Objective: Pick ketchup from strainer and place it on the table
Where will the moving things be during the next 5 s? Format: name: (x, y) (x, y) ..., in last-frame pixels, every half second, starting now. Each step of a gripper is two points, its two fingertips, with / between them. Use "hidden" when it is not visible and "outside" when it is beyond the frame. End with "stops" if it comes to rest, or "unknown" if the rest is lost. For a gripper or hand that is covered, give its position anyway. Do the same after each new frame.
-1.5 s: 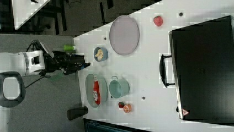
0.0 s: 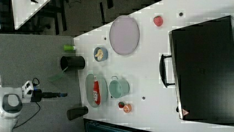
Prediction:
red ketchup bottle: (97, 92) (97, 92) (97, 92) (97, 92) (96, 91) (93, 85) (87, 76) (81, 67) (90, 64) (117, 68) (143, 72)
black robot gripper: (67, 95)/(61, 95) (81, 94)/(76, 95) (96, 94)/(91, 94) (101, 94)/(96, 94) (101, 93)/(97, 93) (98, 88)/(94, 88) (92, 80)/(88, 80) (86, 71)/(82, 72) (96, 69)/(91, 69) (122, 73)/(117, 73) (148, 78)/(144, 77)

